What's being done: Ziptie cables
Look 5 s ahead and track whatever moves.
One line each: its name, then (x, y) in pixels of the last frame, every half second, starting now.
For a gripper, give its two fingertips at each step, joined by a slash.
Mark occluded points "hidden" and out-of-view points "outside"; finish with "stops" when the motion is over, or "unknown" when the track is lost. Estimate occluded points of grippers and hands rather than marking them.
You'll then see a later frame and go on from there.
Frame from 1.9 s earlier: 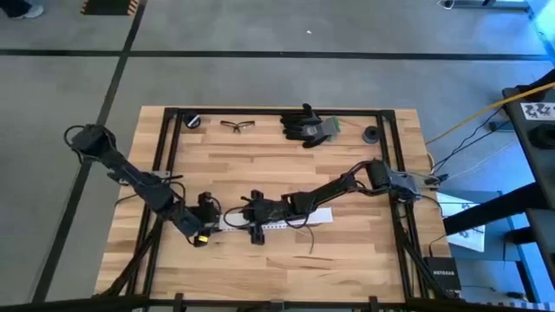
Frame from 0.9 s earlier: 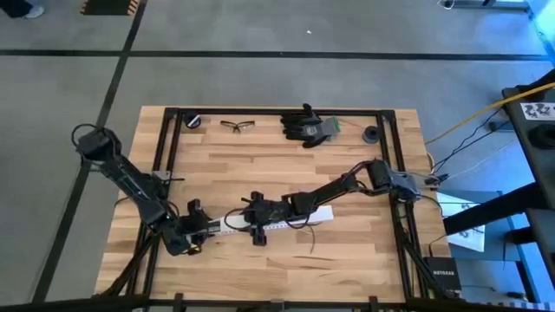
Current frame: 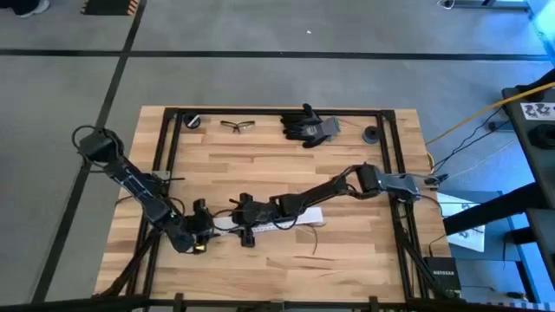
bundle of thin colored wires: (260, 228) (261, 227) (261, 226) (262, 224) (263, 224) (263, 226) (265, 226) (266, 224) (267, 223) stops
left gripper: (218, 234)/(217, 231) (214, 234)/(214, 226) (211, 235)/(210, 221) (208, 235)/(207, 217) (208, 234)/(207, 215) (209, 232)/(207, 218) (212, 234)/(210, 218) (219, 231)/(216, 215) (219, 228)/(217, 220) (215, 226)/(215, 220) (209, 229)/(208, 216)

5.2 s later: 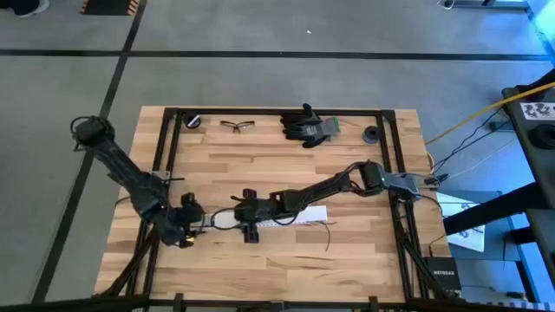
left gripper: (206, 232)/(205, 214) (209, 231)/(207, 214) (211, 231)/(209, 215) (215, 229)/(213, 214) (222, 226)/(219, 209) (210, 227)/(209, 208) (214, 226)/(212, 209) (216, 225)/(214, 211) (214, 227)/(212, 213) stops

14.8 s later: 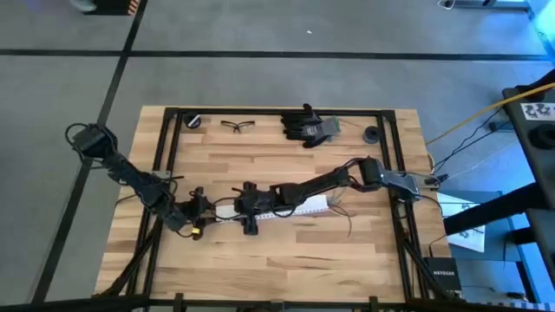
left gripper: (219, 220)/(217, 211) (220, 219)/(218, 213) (215, 225)/(214, 215) (214, 217)/(213, 209) (215, 215)/(214, 206) (216, 214)/(215, 204) (219, 217)/(218, 204) (224, 219)/(223, 204) (230, 217)/(229, 202) stops
right gripper: (249, 218)/(247, 203) (250, 218)/(249, 200) (256, 215)/(254, 196) (301, 208)/(303, 194) (320, 208)/(322, 197) (330, 211)/(330, 203) stops

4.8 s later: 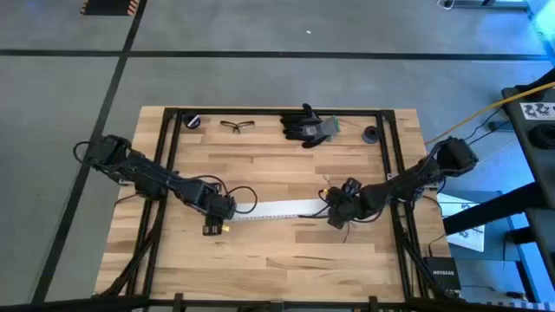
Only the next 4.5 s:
white slotted cable duct: (275, 210) (275, 209) (275, 208) (275, 207) (272, 195) (270, 183) stops
bundle of thin colored wires: (280, 211) (280, 211) (280, 210) (280, 210) (278, 197) (276, 185) stops
left gripper: (231, 219)/(230, 204) (234, 219)/(233, 203) (237, 218)/(237, 203) (240, 218)/(240, 202) (233, 204)/(233, 188) (234, 191)/(234, 175) (226, 181)/(226, 170) (209, 168)/(209, 166) (208, 165)/(208, 163) (212, 170)/(212, 167)
right gripper: (330, 211)/(330, 204) (325, 213)/(327, 202) (320, 215)/(323, 201) (316, 217)/(320, 199) (307, 203)/(310, 187) (303, 191)/(305, 175) (306, 186)/(308, 176) (315, 181)/(315, 179) (324, 186)/(324, 183) (334, 184)/(334, 181)

